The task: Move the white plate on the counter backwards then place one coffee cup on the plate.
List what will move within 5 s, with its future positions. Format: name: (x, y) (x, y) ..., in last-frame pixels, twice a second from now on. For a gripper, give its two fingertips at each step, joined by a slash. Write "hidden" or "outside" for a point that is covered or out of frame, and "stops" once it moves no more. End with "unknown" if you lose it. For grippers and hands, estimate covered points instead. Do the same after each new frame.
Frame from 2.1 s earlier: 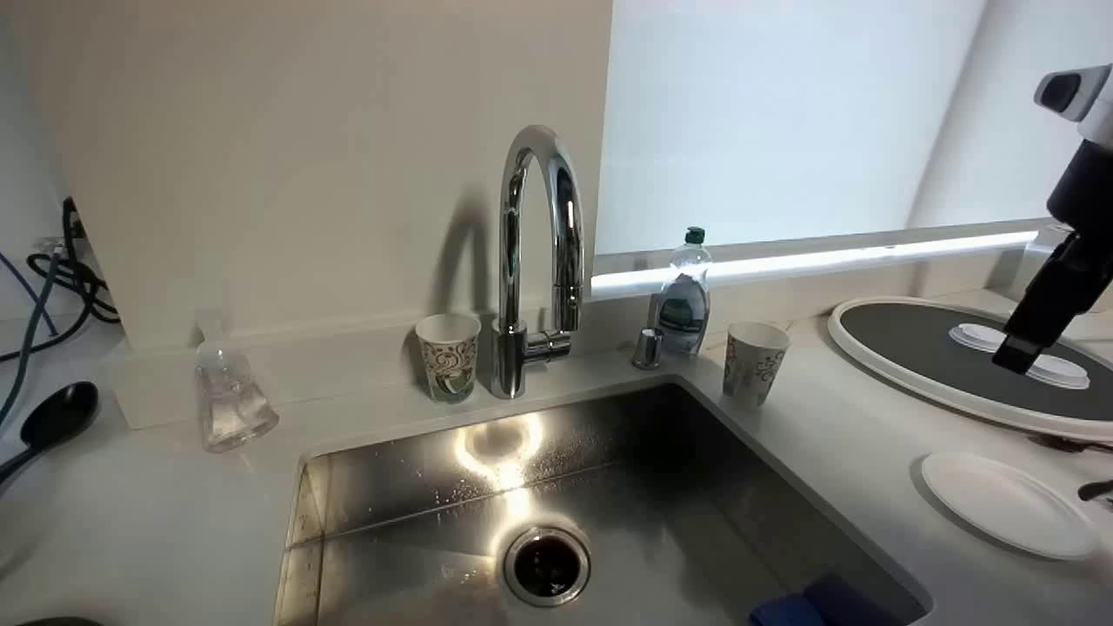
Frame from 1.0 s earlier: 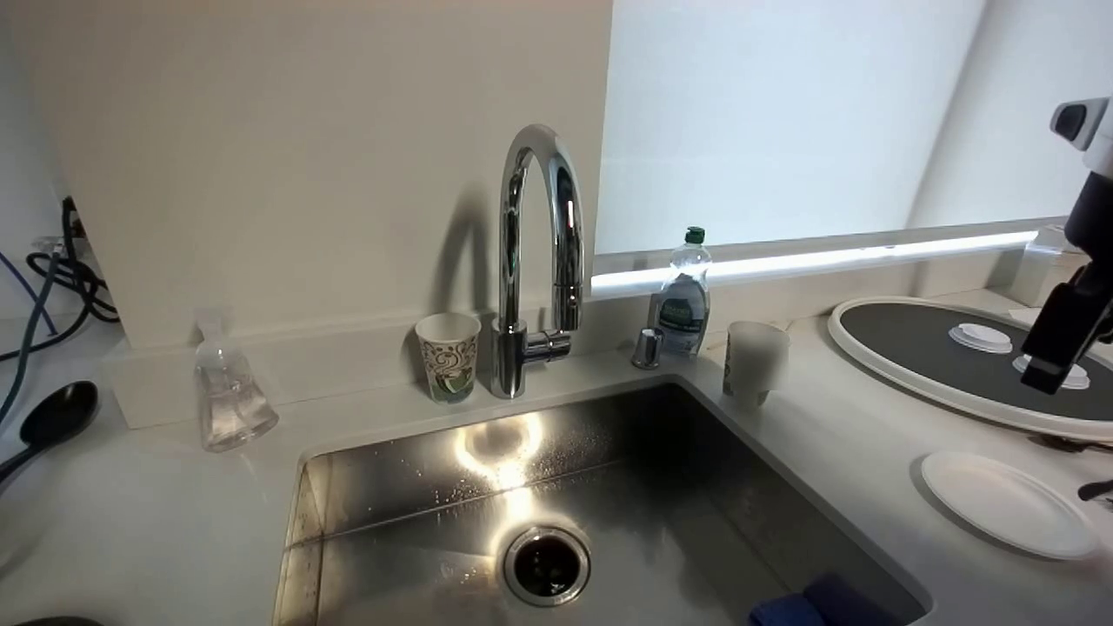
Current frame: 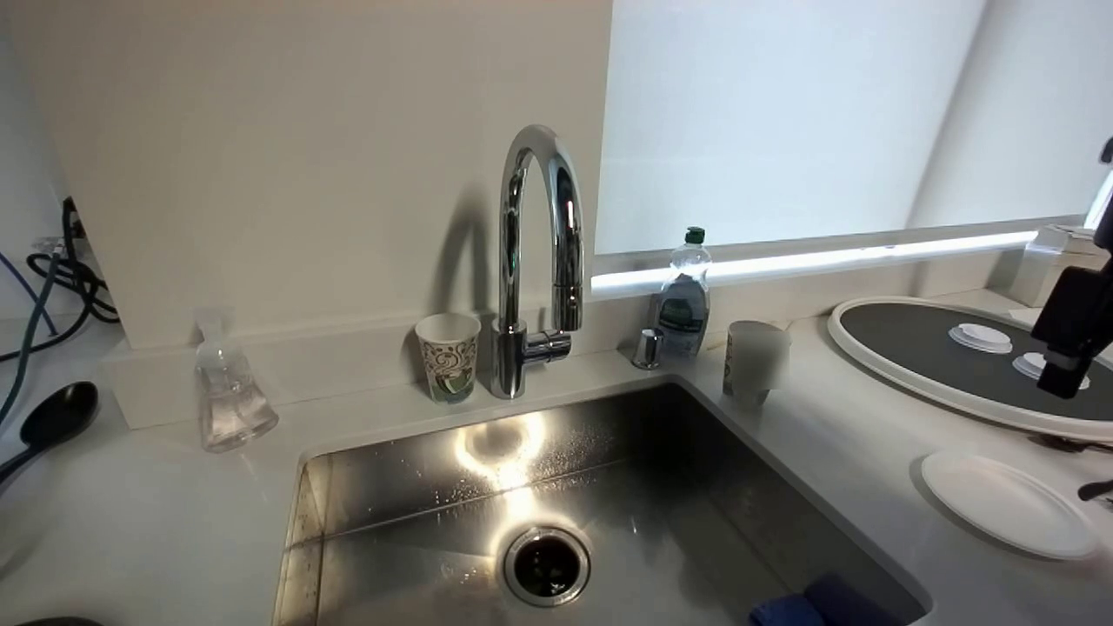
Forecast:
gripper: outside/(1057, 395) outside/(1053, 399) (1057, 357)/(979, 363) (998, 367)/(926, 372) (997, 392)/(925, 398) (999, 397)/(927, 402) (974, 382)/(907, 388) (994, 410)/(930, 420) (1006, 447)/(968, 457) (998, 476)/(995, 478) (994, 497)/(994, 498)

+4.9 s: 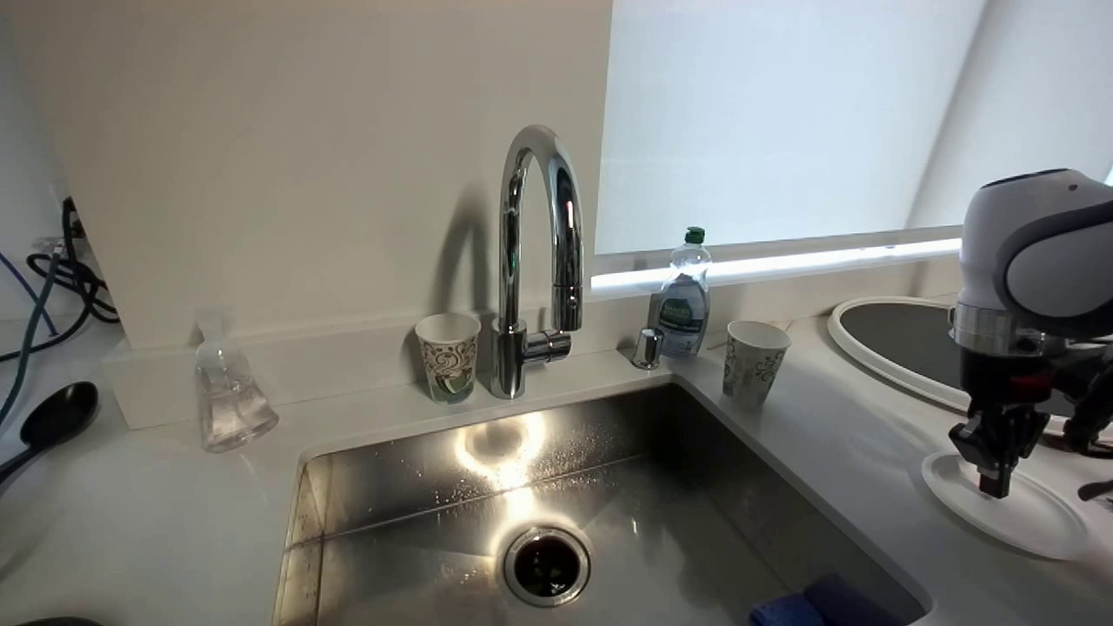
white plate: (1007, 504) (1004, 504) (979, 493) (944, 475) (910, 456) (885, 438) (877, 430) stops
gripper: (995, 493)/(994, 493) (991, 498)/(990, 498) (972, 493)/(971, 493) (935, 473)/(934, 473) (901, 455)/(900, 455) (879, 439)/(879, 439) (865, 424)/(865, 424) (866, 403)/(866, 403) (883, 379)/(863, 381) (906, 354)/(848, 355) (894, 347)/(828, 340)

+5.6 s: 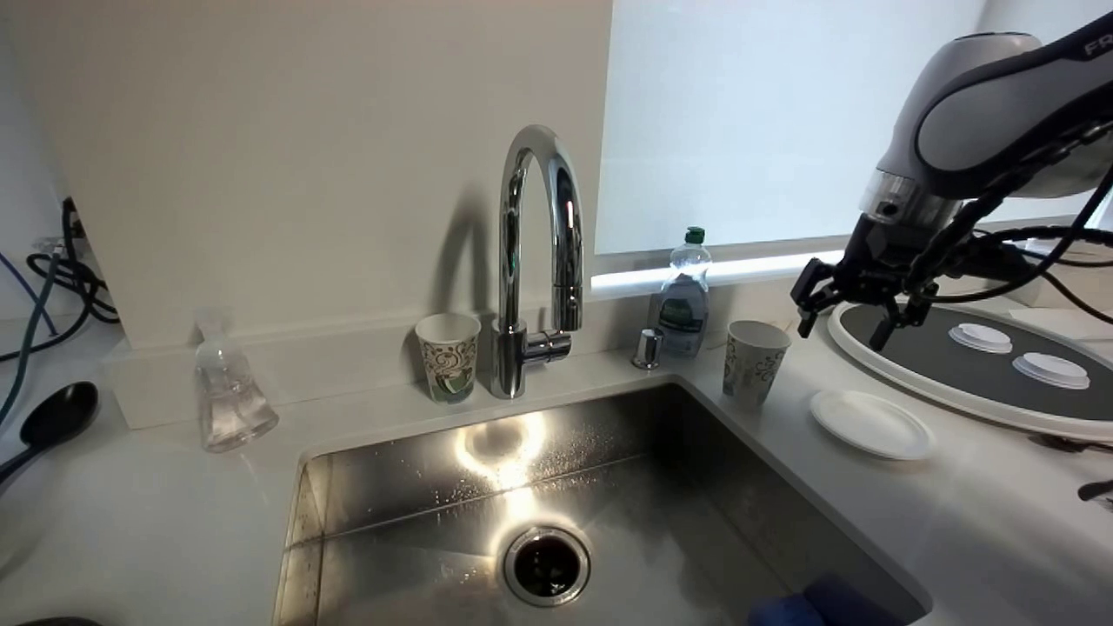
patterned paper coffee cup: (753, 363) (753, 363) (753, 363) (754, 355) (756, 347) (781, 344) (819, 351) (854, 369) (867, 380) (874, 385) (878, 387)
gripper: (873, 349)/(806, 338) (836, 350)/(773, 333) (805, 354)/(767, 342) (784, 348)/(780, 347) (783, 341)/(781, 340) (811, 327)/(809, 326) (858, 333)/(856, 333) (888, 348)/(886, 347) (896, 365)/(894, 364) (903, 367)/(901, 367) (912, 371)/(898, 369)

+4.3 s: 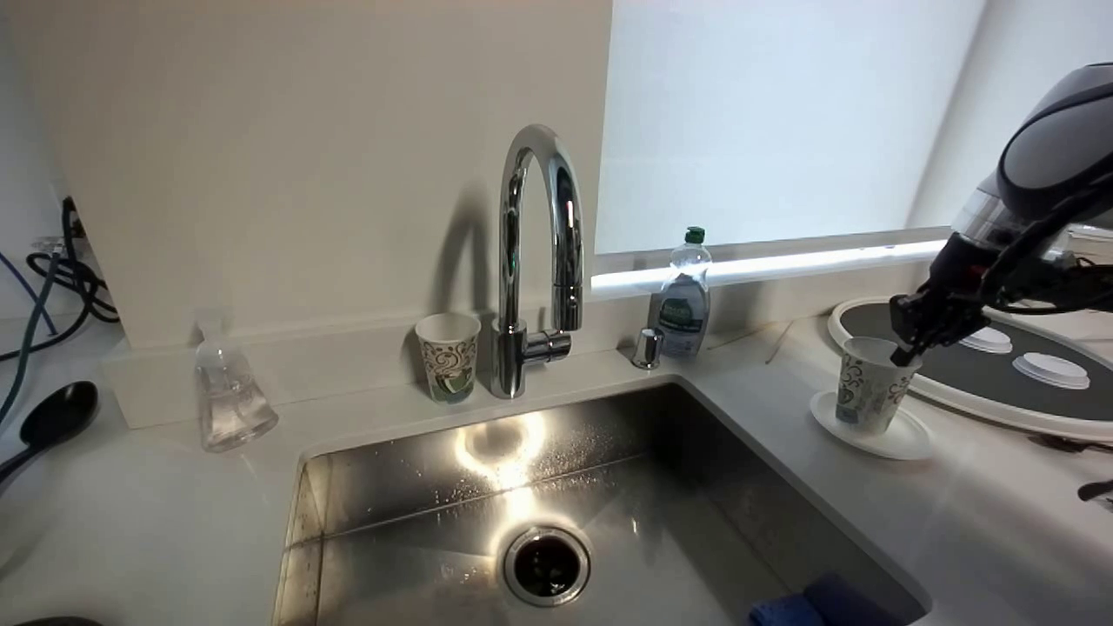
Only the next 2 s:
gripper: (902, 366)/(900, 366) (906, 369)/(902, 369) (929, 361)/(893, 356) (952, 331)/(897, 325) (971, 322)/(920, 320)

